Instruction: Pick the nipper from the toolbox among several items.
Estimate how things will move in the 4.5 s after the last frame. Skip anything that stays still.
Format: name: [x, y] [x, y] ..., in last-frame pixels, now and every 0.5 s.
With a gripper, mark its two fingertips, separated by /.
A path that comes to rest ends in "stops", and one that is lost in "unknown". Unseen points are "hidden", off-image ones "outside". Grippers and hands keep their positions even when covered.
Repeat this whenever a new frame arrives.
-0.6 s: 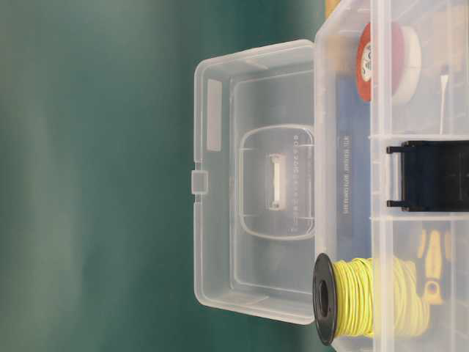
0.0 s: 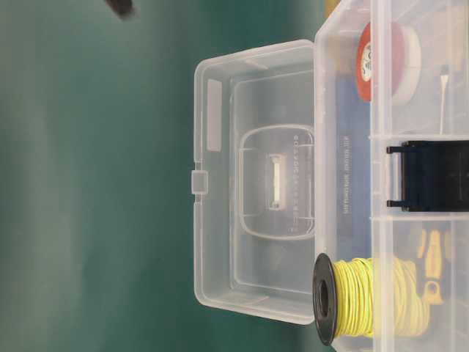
blue-handled nipper pliers: hidden hidden hidden hidden [287, 185] [249, 170] hidden hidden hidden hidden
black robot gripper: outside outside [393, 177]/[378, 177] [378, 189]/[372, 189] [282, 176]/[277, 178] [245, 151]/[237, 158] outside outside [373, 97]/[333, 123] outside

